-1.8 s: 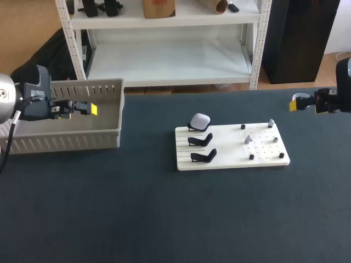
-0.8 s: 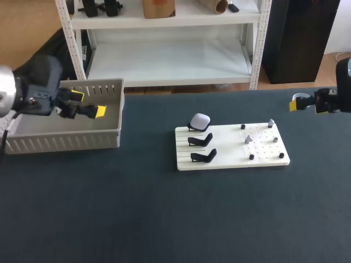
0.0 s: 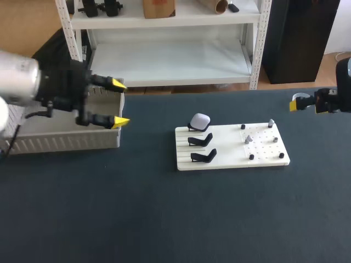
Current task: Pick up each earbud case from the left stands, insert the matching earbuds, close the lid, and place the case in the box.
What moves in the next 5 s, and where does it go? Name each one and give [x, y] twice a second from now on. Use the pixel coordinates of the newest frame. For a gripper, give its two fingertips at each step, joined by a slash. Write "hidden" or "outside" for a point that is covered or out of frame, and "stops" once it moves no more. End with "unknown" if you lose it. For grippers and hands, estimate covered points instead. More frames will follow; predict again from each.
lavender earbud case: [200, 122] [200, 122] [200, 122] [200, 122] [200, 122] [200, 122] [200, 122] [200, 122] [200, 122] [201, 122] [198, 114]
robot's left gripper: [124, 90]/[126, 120] [154, 100]/[159, 125] [160, 100]/[165, 125] [163, 102]/[168, 127] [176, 106]/[180, 128] [186, 110]/[190, 129] [192, 113]/[195, 130] [197, 117]/[199, 130] [199, 121]/[200, 129] [200, 123]/[201, 128] [198, 115]/[198, 120]

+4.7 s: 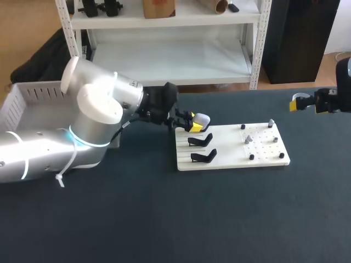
lavender earbud case: [201, 122] [196, 108] [206, 97] [212, 102] [212, 105] [211, 107] [210, 108] [197, 96] [194, 91] [187, 83] [186, 80]
robot's left gripper: [200, 123]/[201, 127] [196, 110]/[197, 115] [205, 97]/[206, 103] [212, 102]/[212, 108] [212, 107]/[213, 114] [213, 108]/[213, 114] [210, 111]/[210, 117] [198, 99]/[199, 104] [196, 94]/[197, 99] [190, 87]/[190, 92] [189, 83]/[190, 88]
robot's right gripper: [292, 108]/[316, 110] [290, 108]/[314, 110] [243, 118]/[266, 113] [222, 117]/[244, 113] [220, 115]/[242, 111] [218, 113]/[240, 109] [224, 107]/[246, 103] [247, 115]/[270, 109] [266, 124]/[293, 114] [269, 126]/[298, 115] [269, 127]/[298, 115]

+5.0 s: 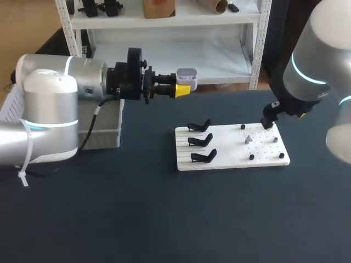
lavender earbud: hidden hidden hidden hidden hidden hidden hidden hidden [270, 110] [263, 104] [255, 98]
robot's right gripper: [269, 127]/[298, 115] [272, 132]/[302, 120] [271, 129]/[286, 122] [270, 124]/[278, 121] [269, 126]/[278, 123] [270, 127]/[278, 124] [271, 126]/[276, 124] [270, 120]/[275, 118] [267, 111]/[273, 108] [273, 102]/[279, 100] [261, 99]/[268, 99]

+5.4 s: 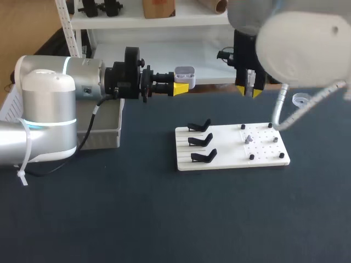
lavender earbud: [249, 93] [233, 81] [214, 64] [199, 59] [190, 59] [189, 67] [187, 70] [188, 72] stops
robot's right gripper: [248, 93]/[255, 95] [239, 84]/[245, 86] [214, 61]/[221, 63] [198, 58]/[205, 59] [190, 57]/[197, 58] [189, 66]/[195, 67] [186, 70]/[193, 71] [188, 71]/[194, 72] stops

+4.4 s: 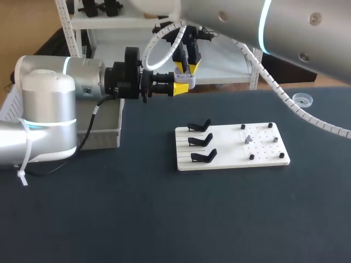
robot's right gripper: [188, 72]/[193, 73] [188, 72]/[193, 74] [188, 75]/[193, 77] [184, 74]/[196, 77] [180, 65]/[204, 67] [195, 77]/[234, 82] [217, 93]/[254, 103] [231, 118]/[263, 128] [239, 135]/[268, 147] stops

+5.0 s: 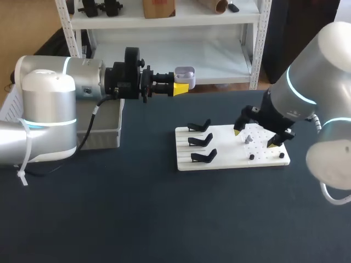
robot's right gripper: [239, 134]/[268, 145] [240, 138]/[261, 147] [244, 139]/[257, 144] [245, 140]/[253, 143] [247, 142]/[254, 145] [246, 142]/[255, 145] [246, 140]/[254, 143] [244, 141]/[255, 145] [246, 140]/[254, 143] stops

